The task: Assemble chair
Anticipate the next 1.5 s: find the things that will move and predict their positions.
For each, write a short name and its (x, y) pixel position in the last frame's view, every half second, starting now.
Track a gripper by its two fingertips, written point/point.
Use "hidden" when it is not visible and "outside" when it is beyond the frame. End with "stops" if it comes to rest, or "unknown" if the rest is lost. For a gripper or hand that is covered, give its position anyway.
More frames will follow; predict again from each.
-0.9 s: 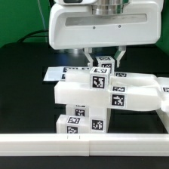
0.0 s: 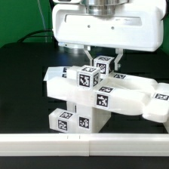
gripper: (98, 67)/(112, 69) (100, 67)/(113, 70) (93, 65)/(120, 72) (93, 65)/(120, 72)

